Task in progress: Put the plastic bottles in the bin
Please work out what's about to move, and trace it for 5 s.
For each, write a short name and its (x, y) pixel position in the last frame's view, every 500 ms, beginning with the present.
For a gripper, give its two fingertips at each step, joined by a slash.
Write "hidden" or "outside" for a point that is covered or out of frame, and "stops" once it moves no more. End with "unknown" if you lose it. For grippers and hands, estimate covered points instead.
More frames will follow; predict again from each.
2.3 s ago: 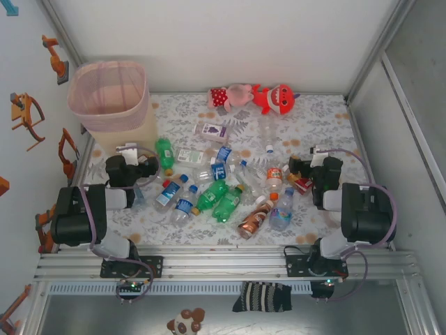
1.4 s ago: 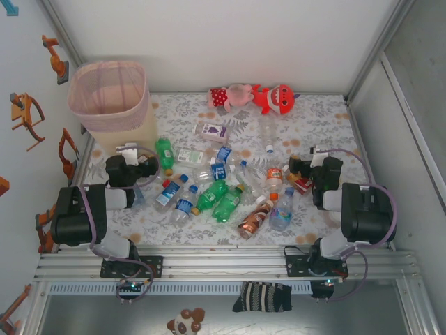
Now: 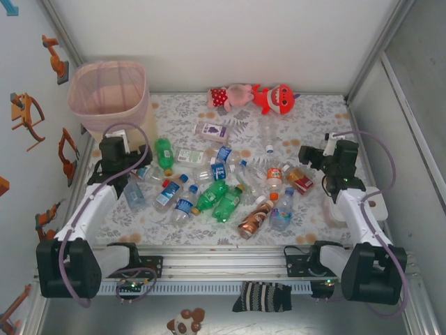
small clear bottle with blue cap: (133, 192) (133, 192) (133, 192) (133, 192) (133, 192) (131, 190) (120, 175) (112, 129) (113, 85) (122, 79) (129, 94)
robot's left gripper: (120, 155)/(145, 150) (115, 181)/(140, 172) (120, 196)/(143, 184) (126, 203)/(142, 193) (128, 201)/(142, 192) (132, 202)/(143, 194) (121, 190)/(132, 183) (111, 147)/(125, 143) (110, 97)/(123, 95) (118, 93)/(131, 93) (129, 113)/(141, 113)
robot's right gripper: (304, 148)/(326, 153) (301, 155)/(320, 161) (298, 155)/(316, 161) (298, 155)/(316, 161) (297, 155)/(316, 161) (298, 155)/(317, 160) (298, 155)/(317, 160) (300, 152)/(318, 157) (302, 147)/(321, 153) (305, 152)/(324, 158) (306, 154)/(326, 160)

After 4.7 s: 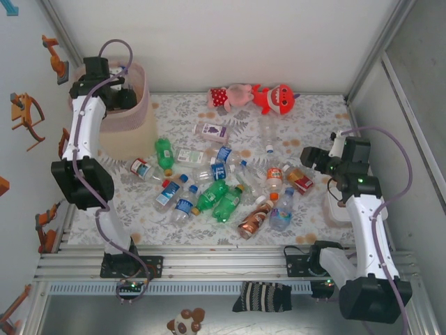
small clear bottle with blue cap: (126, 85) (132, 100) hidden hidden hidden hidden hidden hidden hidden hidden hidden
robot's left gripper: (121, 102)/(133, 101) (132, 120)/(144, 120) (130, 120)/(146, 120) (121, 100)/(138, 100) (117, 118)/(135, 116) (124, 155)/(140, 149) (135, 178)/(149, 168) (140, 180)/(152, 167) (143, 179)/(153, 166) (145, 176)/(152, 165) (140, 168)/(147, 159)
robot's right gripper: (305, 152)/(325, 158) (306, 156)/(326, 162) (307, 156)/(327, 162) (307, 156)/(328, 162) (304, 160)/(323, 165) (302, 161)/(321, 167) (301, 161)/(321, 167) (301, 162)/(321, 168) (303, 164)/(322, 170) stops

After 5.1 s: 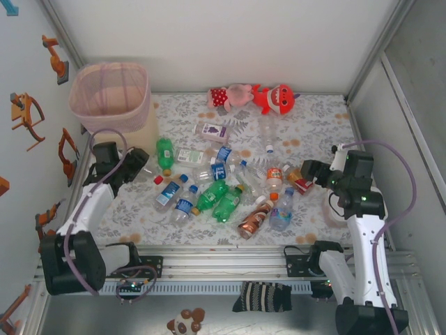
clear bottle with red cap: (143, 165) (129, 146) (114, 106) (109, 84) hidden hidden hidden hidden hidden hidden hidden
robot's left gripper: (137, 166)/(145, 156) (124, 144)/(137, 139) (108, 103)/(125, 103) (101, 74)/(119, 75) (105, 80)/(121, 81) (114, 113)/(128, 115) (112, 117)/(130, 120) (113, 117)/(132, 119) (113, 101)/(133, 102) (115, 99)/(134, 96) (126, 117)/(143, 114)
robot's right gripper: (305, 165)/(326, 171) (305, 165)/(326, 170) (306, 160)/(327, 165) (307, 159)/(328, 164) (308, 159)/(328, 164) (307, 160)/(327, 166) (305, 161)/(325, 167) (303, 157)/(321, 164) (279, 145)/(294, 147) (267, 143)/(279, 144) (265, 148)/(274, 148)

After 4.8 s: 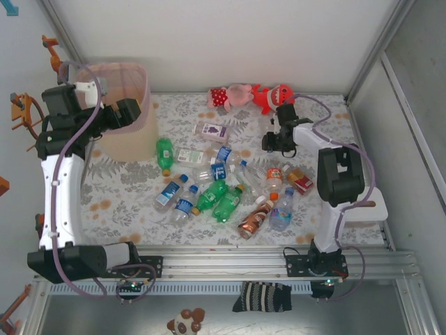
unlabelled clear bottle with white cap: (268, 133) (268, 131) (269, 122) (265, 117) (248, 133) (231, 149) (226, 156) (227, 164) (227, 168) (226, 171) (226, 175)
robot's left gripper: (121, 109)/(139, 106) (129, 120)/(145, 116) (131, 122)/(146, 118) (136, 123)/(150, 120) (154, 126)/(168, 127) (183, 132)/(194, 139) (205, 154)/(214, 166) (210, 167)/(216, 181) (211, 174)/(216, 190) (214, 181)/(215, 194) (216, 185)/(216, 195)
robot's right gripper: (265, 147)/(276, 147) (265, 148)/(273, 149) (267, 145)/(273, 146) (272, 135)/(278, 132) (261, 140)/(264, 132) (253, 145)/(251, 137) (244, 145)/(240, 141) (238, 152)/(234, 149) (237, 160)/(233, 157) (239, 158)/(235, 155) (242, 162)/(238, 157)

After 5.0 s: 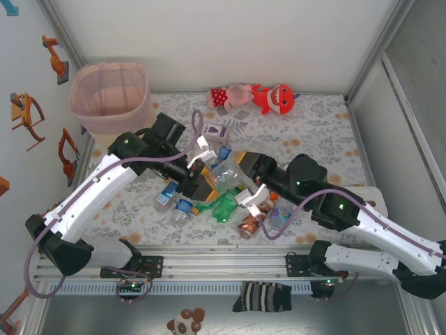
unlabelled clear bottle with white cap: (226, 175) (224, 167) (209, 139) (157, 89) (111, 66) (97, 84) hidden hidden hidden hidden hidden
robot's left gripper: (216, 185)/(216, 195) (216, 180)/(218, 190) (204, 150)/(211, 159) (152, 102)/(165, 106) (105, 83)/(121, 84) (87, 102)/(102, 102) (97, 121)/(111, 122) (99, 124)/(118, 124) (101, 103)/(120, 102) (118, 91)/(137, 91) (127, 113)/(147, 115)
robot's right gripper: (243, 162)/(238, 157) (253, 180)/(259, 150) (251, 165)/(280, 157) (251, 163)/(279, 161) (250, 162)/(278, 159) (247, 162)/(275, 158) (243, 162)/(271, 157) (242, 162)/(270, 157) (247, 165)/(275, 162) (253, 183)/(275, 184) (248, 201)/(267, 206)

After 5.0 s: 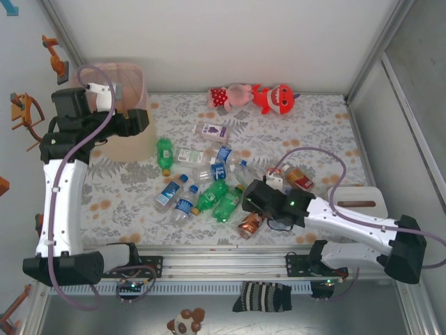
brown coffee bottle: (255, 220) (255, 220) (254, 217) (252, 212) (250, 206) (245, 180) (237, 169) (230, 158) (226, 151) (207, 129) (163, 92)
robot's left gripper: (127, 112)/(147, 115) (129, 125)/(149, 128) (131, 132)/(150, 135) (133, 133)/(152, 136) (139, 132)/(156, 135) (164, 132)/(176, 136) (212, 144)/(217, 160) (233, 151)/(233, 173) (234, 155)/(233, 171) (218, 134)/(223, 149) (160, 90)/(174, 96)
robot's right gripper: (248, 201)/(268, 206) (240, 218)/(262, 226) (237, 222)/(256, 230) (240, 228)/(255, 232) (240, 221)/(255, 224) (240, 191)/(254, 186) (233, 181)/(243, 169) (223, 179)/(230, 164) (219, 177)/(225, 162) (227, 176)/(242, 154) (237, 173)/(257, 154)

